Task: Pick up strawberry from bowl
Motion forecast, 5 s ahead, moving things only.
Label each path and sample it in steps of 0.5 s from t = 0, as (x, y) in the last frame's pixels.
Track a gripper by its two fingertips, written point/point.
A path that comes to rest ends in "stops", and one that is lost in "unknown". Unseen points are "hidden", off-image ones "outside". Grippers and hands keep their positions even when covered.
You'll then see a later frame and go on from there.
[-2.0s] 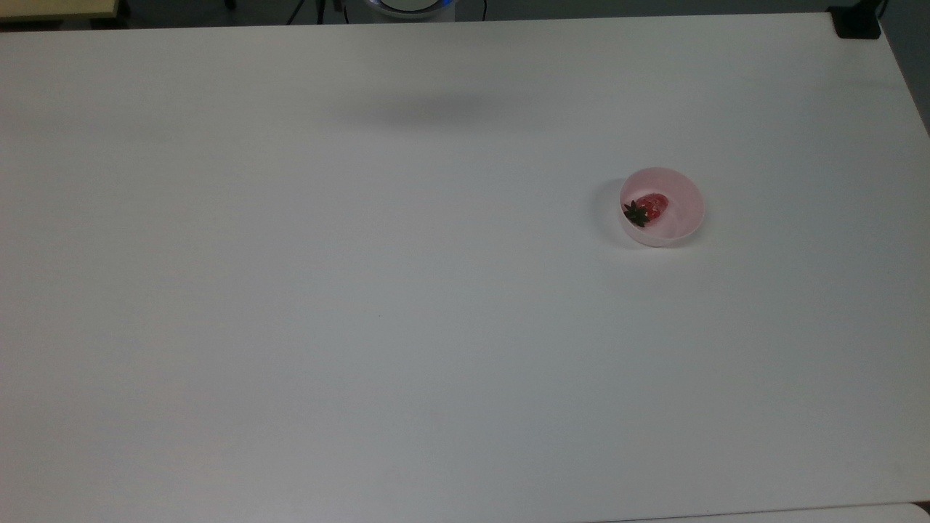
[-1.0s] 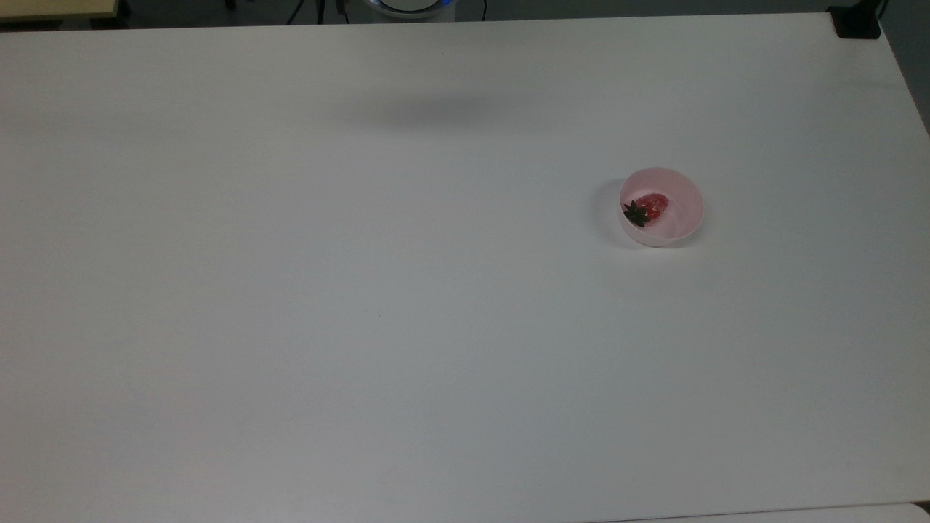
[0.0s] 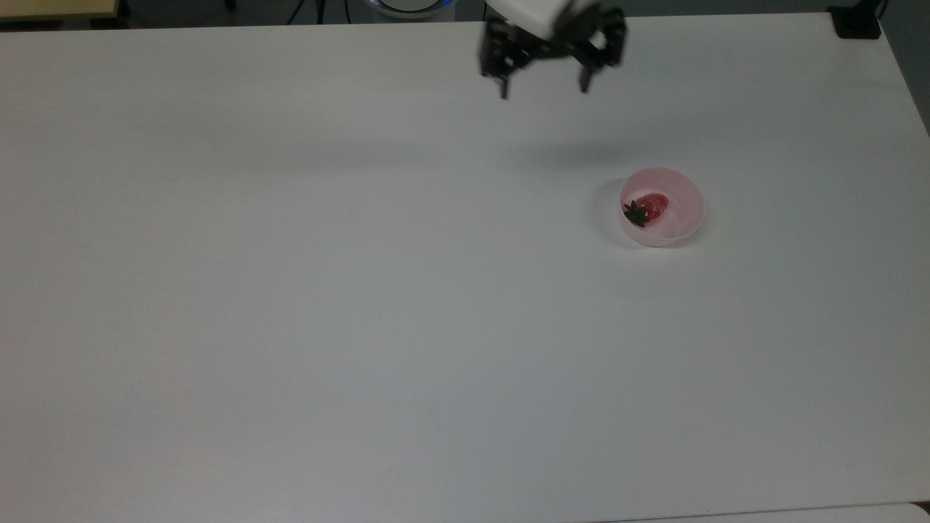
red strawberry: (647, 209) (647, 209) (647, 209) (648, 209) (653, 210) (657, 212) (657, 212) (657, 212) (657, 212) (657, 212) (666, 215)
black robot gripper: (504, 99)/(584, 93) (583, 168)/(653, 166) (612, 185)/(680, 192) (615, 196)/(680, 206) (621, 201)/(687, 211) (629, 202)/(698, 212) (634, 202)/(700, 212) (634, 205)/(698, 216) (639, 203)/(701, 214) (639, 209)/(699, 218) (647, 214)/(683, 219)

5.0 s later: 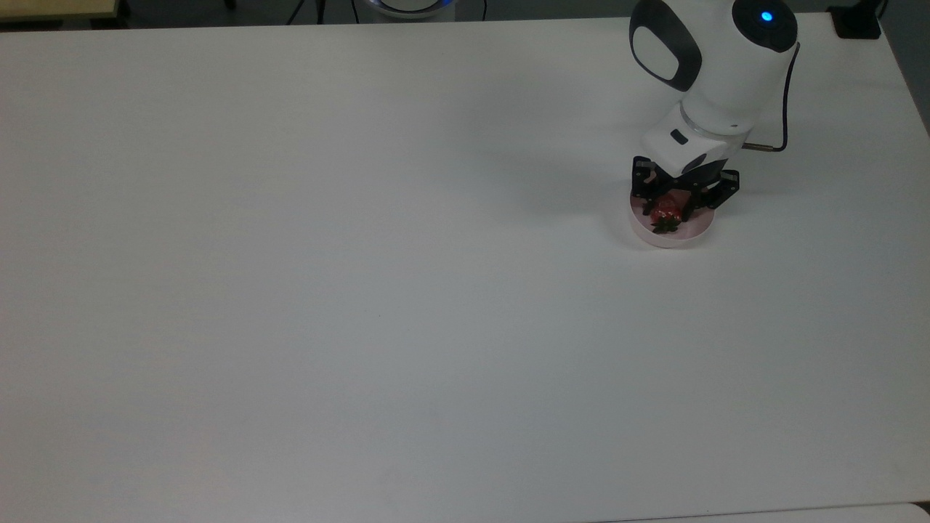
red strawberry: (666, 215) (671, 217) (668, 219) (667, 219) (667, 219) (664, 221) (671, 219) (673, 211) (570, 205) (340, 211) (259, 193)
black robot gripper: (647, 214)/(683, 219) (652, 216)/(687, 222) (650, 216)/(688, 223) (640, 214)/(697, 224) (641, 219)/(689, 225) (650, 221)/(679, 224) (656, 216)/(687, 220) (657, 207)/(691, 211) (554, 201)/(586, 205) (325, 208)/(358, 212) (235, 188)/(274, 192)

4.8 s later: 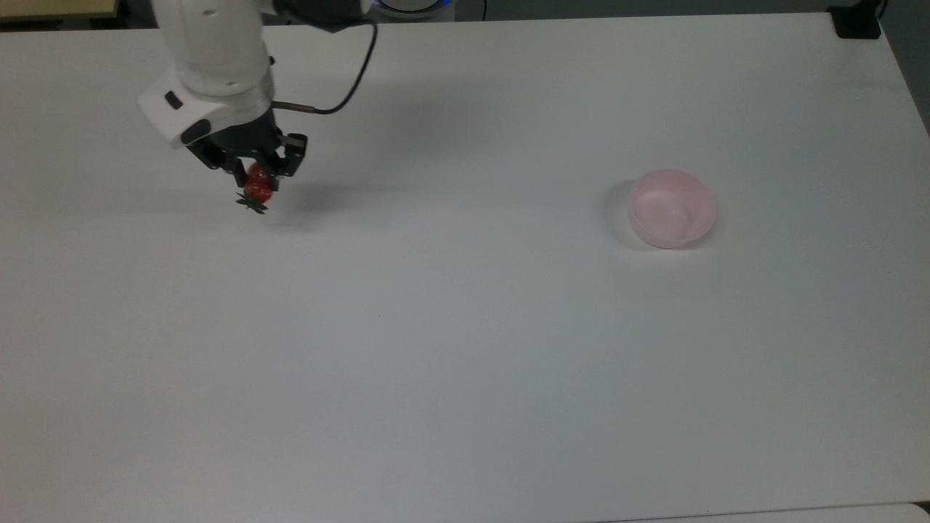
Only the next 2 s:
red strawberry: (257, 187) (260, 200) stops
black robot gripper: (243, 185)/(275, 189) (224, 192)/(273, 197) (205, 189)/(271, 196) (179, 87)/(260, 108) outside

